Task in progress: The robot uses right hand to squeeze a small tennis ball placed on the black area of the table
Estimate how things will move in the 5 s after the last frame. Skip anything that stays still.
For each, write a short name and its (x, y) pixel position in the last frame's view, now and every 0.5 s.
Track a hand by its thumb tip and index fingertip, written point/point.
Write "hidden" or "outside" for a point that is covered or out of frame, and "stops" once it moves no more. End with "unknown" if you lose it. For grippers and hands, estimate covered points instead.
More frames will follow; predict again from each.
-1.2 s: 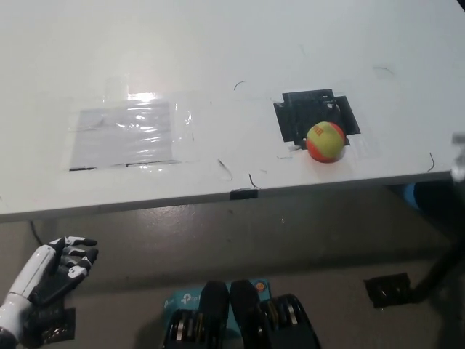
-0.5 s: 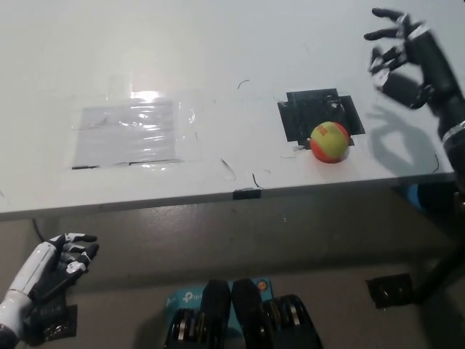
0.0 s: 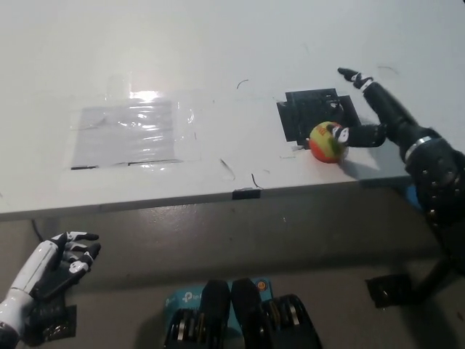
yellow and orange tennis ball: (328, 142) (330, 142) (332, 142) (325, 138) (327, 136) (353, 94) (365, 69) (358, 80) (355, 82) (344, 85) (331, 121)
left robot hand: (99, 244)/(99, 237) (98, 241)/(100, 236) (101, 229)/(103, 223) (104, 223)/(105, 214) (105, 226)/(105, 219) (104, 226)/(105, 220) (103, 225)/(105, 220) (104, 225)/(105, 219) (104, 228)/(105, 222) (104, 232)/(105, 227) (105, 232)/(106, 227)
right robot hand: (328, 127)/(339, 70) (309, 141)/(324, 88) (314, 152)/(329, 105) (312, 152)/(327, 109) (316, 152)/(330, 109) (338, 111)/(354, 64) (346, 87)/(365, 35) (338, 102)/(359, 46) (339, 104)/(354, 48) (336, 109)/(336, 55) (332, 143)/(321, 91)

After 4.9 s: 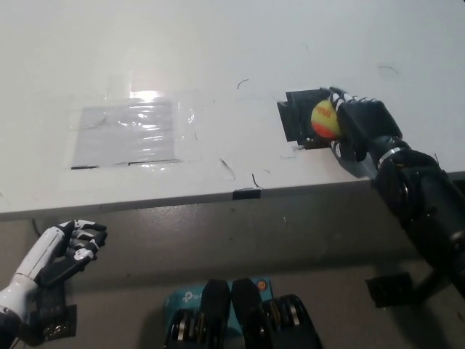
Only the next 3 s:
yellow and orange tennis ball: (331, 119) (332, 129) (334, 136) (334, 145) stops
right robot hand: (331, 141)/(320, 89) (334, 148)/(324, 99) (335, 160)/(323, 103) (335, 177)/(321, 110) (360, 172)/(350, 98) (461, 173)/(448, 154) (420, 239)/(416, 228)

